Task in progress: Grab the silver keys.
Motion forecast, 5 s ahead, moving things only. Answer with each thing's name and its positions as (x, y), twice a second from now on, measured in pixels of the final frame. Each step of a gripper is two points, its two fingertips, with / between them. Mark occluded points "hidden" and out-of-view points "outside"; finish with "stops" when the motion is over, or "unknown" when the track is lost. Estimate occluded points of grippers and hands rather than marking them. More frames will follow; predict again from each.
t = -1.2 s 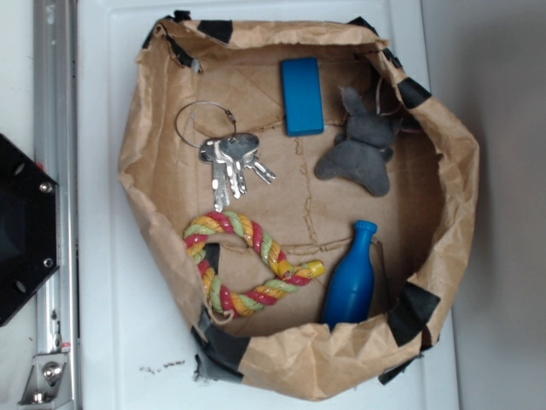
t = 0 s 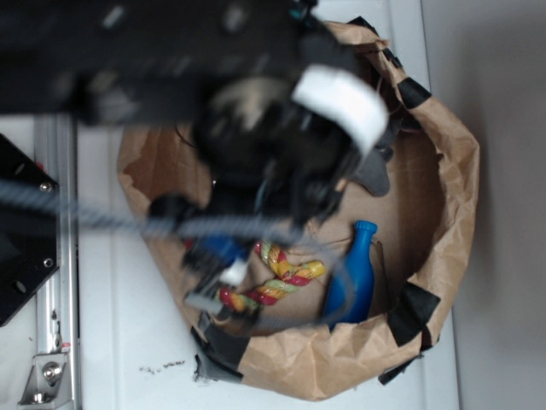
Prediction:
robot's right gripper: (269, 156)/(237, 250) (285, 134)/(254, 223) (286, 133)/(255, 223) (296, 126)/(247, 198) (284, 107)/(226, 168) (280, 104)/(222, 157) (272, 102)/(216, 154) (249, 96)/(199, 144) (228, 93)/(179, 139) (223, 91)/(188, 127) (218, 103)/(202, 121)

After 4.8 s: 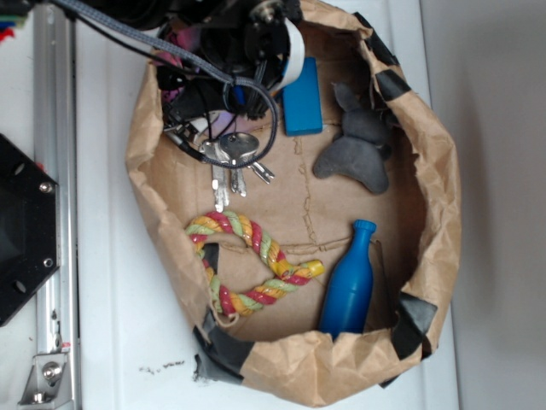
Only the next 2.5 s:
silver keys on ring: (228, 155) (226, 155) (229, 128) hidden hidden hidden
robot's right gripper: (223, 97)/(201, 121) (213, 108)/(201, 121) (250, 113)/(238, 130) (279, 211)/(266, 234) (302, 202)/(291, 225) (307, 181)/(299, 205)

